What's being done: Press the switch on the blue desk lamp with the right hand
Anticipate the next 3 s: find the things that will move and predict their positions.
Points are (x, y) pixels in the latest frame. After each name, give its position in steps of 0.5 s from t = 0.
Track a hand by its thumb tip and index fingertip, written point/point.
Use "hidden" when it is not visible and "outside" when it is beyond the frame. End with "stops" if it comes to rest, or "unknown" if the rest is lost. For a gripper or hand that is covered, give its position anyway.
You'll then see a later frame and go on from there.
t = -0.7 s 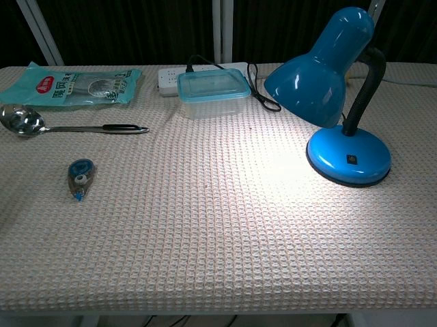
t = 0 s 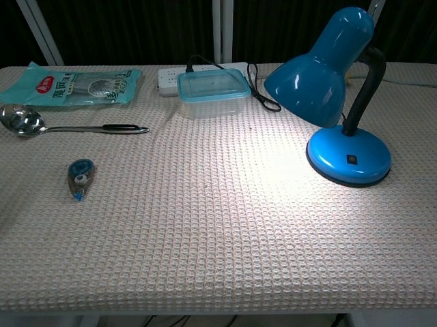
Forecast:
robot hand: outside outside outside (415, 176)/(368, 148) (399, 181)/(351, 156) (395, 183)/(349, 155) (392, 183)/(348, 155)

